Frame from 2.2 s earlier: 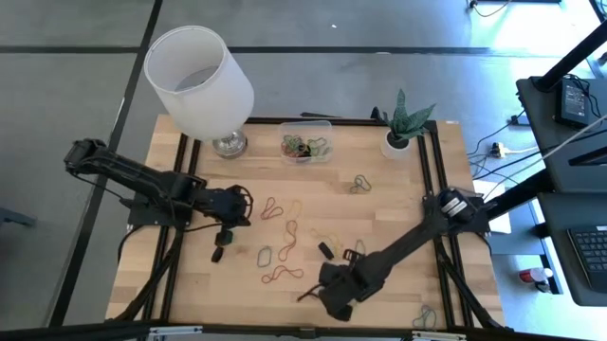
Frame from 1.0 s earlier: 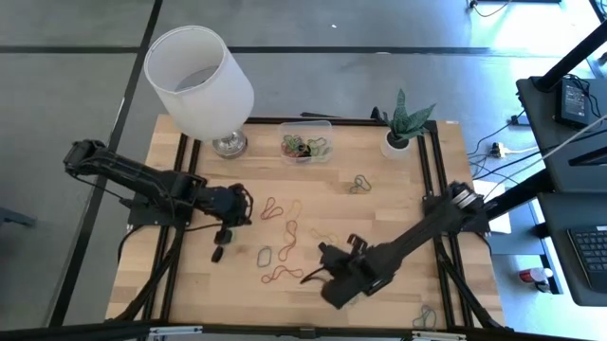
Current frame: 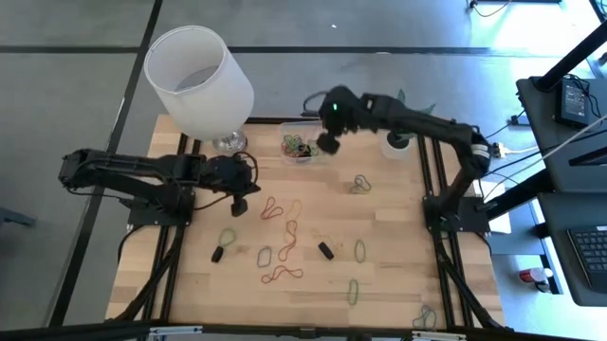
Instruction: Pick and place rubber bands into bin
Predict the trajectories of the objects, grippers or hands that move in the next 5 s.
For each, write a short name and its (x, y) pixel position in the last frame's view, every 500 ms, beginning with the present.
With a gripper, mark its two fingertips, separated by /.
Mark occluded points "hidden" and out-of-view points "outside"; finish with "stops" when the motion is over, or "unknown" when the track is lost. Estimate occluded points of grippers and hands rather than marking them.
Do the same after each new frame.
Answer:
robot's left gripper: (260, 189)/(260, 189) (260, 181)/(260, 181) (259, 177)/(259, 177) (255, 179)/(255, 179) (250, 187)/(250, 187) (243, 192)/(243, 195) (227, 199)/(231, 205) (217, 236)/(222, 239) (211, 251)/(216, 254) (220, 259)/(222, 260) (251, 244)/(251, 244)
robot's right gripper: (324, 126)/(324, 126) (315, 131)/(315, 131) (321, 136)/(322, 135) (324, 137)/(327, 132) (330, 142)/(331, 141) (349, 181)/(349, 181) (368, 200)/(368, 199) (372, 201)/(373, 200) (372, 201)/(372, 200) (372, 201)/(372, 200) (367, 200)/(368, 199)

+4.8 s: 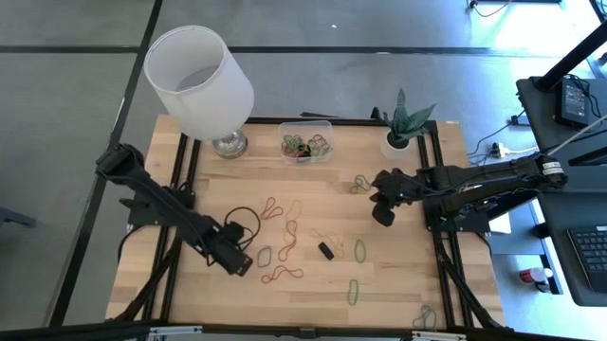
robot's left gripper: (235, 259)/(235, 259) (281, 200)/(281, 200) (322, 137)/(322, 137) (320, 138)/(320, 138) (320, 136)/(323, 142) (315, 144)/(318, 148) (310, 183)/(310, 183) (299, 218)/(299, 218) (271, 216)/(271, 216) (263, 213)/(263, 213) (262, 213)/(262, 214)
robot's right gripper: (370, 200)/(370, 199) (366, 198)/(366, 197) (366, 197)/(366, 196) (366, 193)/(367, 192) (366, 192)/(367, 192) (365, 192)/(366, 192) (364, 192)/(365, 191) (359, 189)/(360, 189) (360, 182)/(360, 182) (363, 182)/(368, 180) (365, 183)/(366, 183)

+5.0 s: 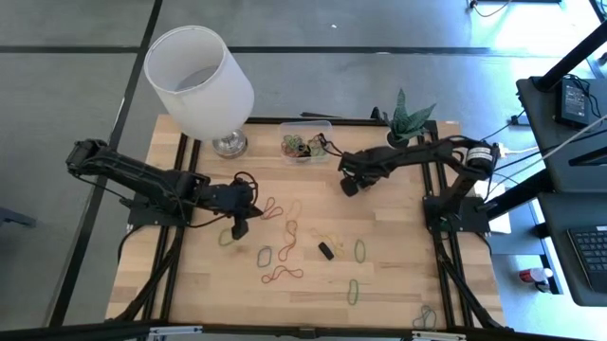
robot's left gripper: (262, 213)/(262, 214) (262, 212)/(262, 212) (263, 205)/(263, 205) (252, 199)/(252, 199) (242, 205)/(242, 205) (238, 205)/(238, 205) (238, 204)/(238, 204) (242, 214)/(242, 214) (265, 214)/(266, 217) (263, 204)/(270, 212) (262, 212)/(266, 216)
robot's right gripper: (365, 183)/(366, 183) (369, 179)/(369, 179) (358, 160)/(358, 160) (321, 129)/(321, 129) (310, 133)/(310, 133) (298, 144)/(302, 142) (299, 148)/(307, 142) (323, 158)/(328, 153) (363, 187)/(367, 184) (376, 196)/(380, 192) (376, 197)/(379, 192)

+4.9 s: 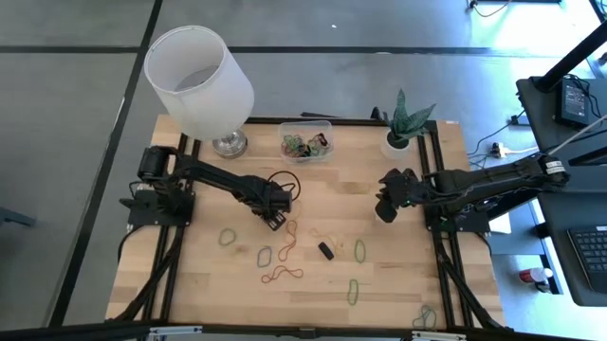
robot's left gripper: (261, 210)/(266, 216) (271, 211)/(271, 211) (298, 177)/(298, 177) (308, 125)/(308, 125) (311, 133)/(311, 133) (311, 142)/(312, 146) (308, 134)/(311, 141) (314, 169)/(314, 169) (286, 208)/(286, 208) (252, 209)/(252, 209) (248, 211)/(248, 211)
robot's right gripper: (376, 197)/(380, 192) (374, 196)/(377, 192) (373, 196)/(376, 191) (372, 194)/(376, 190) (372, 193)/(376, 190) (372, 190)/(376, 187) (372, 190)/(376, 187) (371, 190)/(376, 187) (363, 199)/(363, 198) (347, 212)/(347, 212) (362, 239)/(366, 238)

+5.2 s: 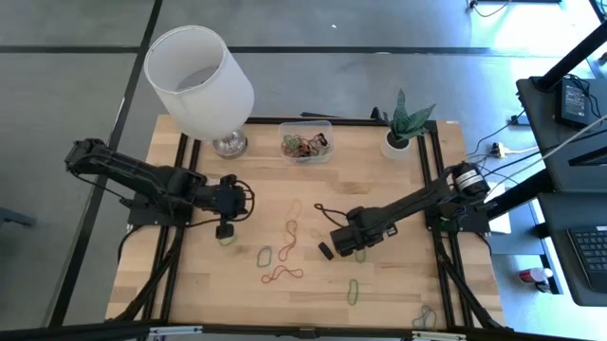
green rubber band: (359, 251) (359, 251) (358, 242) (370, 209) hidden hidden hidden (313, 146) stops
robot's left gripper: (247, 213)/(247, 213) (247, 214)/(247, 214) (246, 215)/(246, 215) (248, 210)/(248, 210) (250, 200)/(250, 200) (257, 191)/(257, 191) (260, 210)/(260, 210) (259, 215)/(259, 215) (259, 218)/(259, 218) (268, 221)/(268, 221) (290, 247)/(291, 251)
robot's right gripper: (363, 243)/(369, 240) (361, 247)/(366, 245) (358, 244)/(359, 244) (359, 205)/(359, 205) (338, 145)/(338, 145) (312, 133)/(312, 133) (311, 137)/(313, 134) (310, 140)/(313, 137) (324, 154)/(324, 154) (358, 204)/(358, 204) (368, 222)/(368, 222)

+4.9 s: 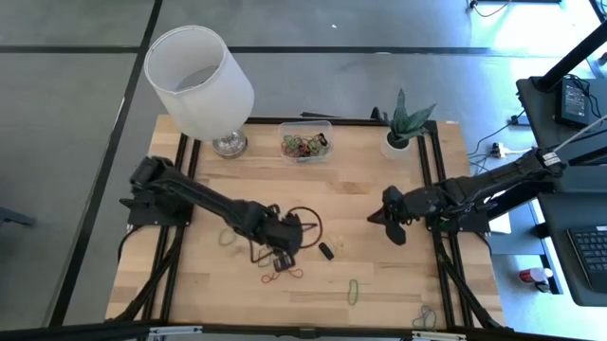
red rubber band: (282, 274) (282, 274) hidden hidden hidden (306, 138) (304, 147) stops
robot's left gripper: (288, 240)/(288, 243) (282, 268)/(284, 276) (272, 273)/(273, 274) (288, 249)/(288, 249) (306, 170)/(306, 170) (314, 122)/(315, 122) (306, 139)/(307, 139) (301, 143)/(305, 147) (302, 144)/(307, 148) (313, 179)/(313, 180) (313, 221)/(313, 221)
robot's right gripper: (368, 221)/(368, 221) (369, 224)/(369, 223) (369, 225)/(369, 224) (369, 225)/(369, 225) (367, 220)/(367, 220) (365, 201)/(365, 201) (365, 200)/(365, 200) (365, 201)/(365, 201) (366, 204)/(366, 203) (365, 203)/(365, 203) (362, 196)/(362, 196)

